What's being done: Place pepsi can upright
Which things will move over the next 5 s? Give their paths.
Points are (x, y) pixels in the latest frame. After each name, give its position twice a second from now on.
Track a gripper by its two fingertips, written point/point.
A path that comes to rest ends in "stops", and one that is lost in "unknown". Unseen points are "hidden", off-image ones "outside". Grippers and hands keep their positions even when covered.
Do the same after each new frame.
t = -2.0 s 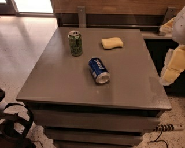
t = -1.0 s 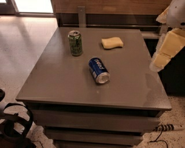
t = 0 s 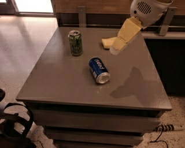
robot gripper: (114, 53)/(143, 28) (104, 50)/(141, 33) (95, 44)/(139, 33) (91, 45)/(134, 33) (88, 49)/(132, 37) (86, 55)/(131, 43) (85, 61)/(129, 49) (81, 65)/(125, 52) (79, 68)/(122, 57) (79, 70)/(120, 60) (79, 71)/(119, 63)

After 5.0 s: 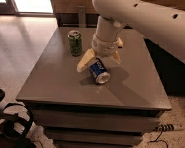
blue pepsi can: (99, 71) (99, 71) (99, 71) (99, 71) (98, 71) (102, 66) (108, 58) (108, 53) (103, 50) (99, 49) (96, 51)
robot gripper: (79, 71)/(119, 63) (81, 72)/(115, 65) (88, 73)/(108, 68) (90, 73)/(106, 68) (89, 73)/(106, 69) (94, 68)/(109, 64) (100, 60)/(114, 55) (100, 54)/(113, 50) (96, 52)/(107, 47) (92, 51)/(102, 45) (89, 54)/(98, 47)

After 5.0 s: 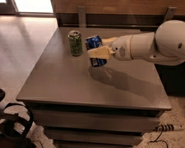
blue pepsi can: (96, 51) (96, 54) (97, 57) (98, 58) (99, 60) (99, 60) (99, 60) (99, 60) (99, 60) (100, 51) (100, 50)
robot gripper: (89, 54)/(98, 47) (89, 56)/(98, 49) (90, 59)/(99, 52) (91, 61)/(100, 53) (92, 63)/(101, 54) (92, 63)/(101, 55) (92, 63)/(101, 55) (92, 63)/(101, 55) (92, 63)/(101, 55) (94, 55)/(103, 47) (94, 55)/(103, 46)

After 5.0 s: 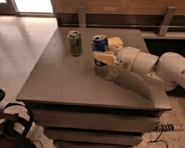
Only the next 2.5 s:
blue pepsi can: (100, 50) (100, 54) (99, 58) (97, 60) stops
robot gripper: (94, 55)/(103, 46) (93, 58)/(103, 50) (92, 62)/(101, 54) (91, 64)/(100, 55) stops

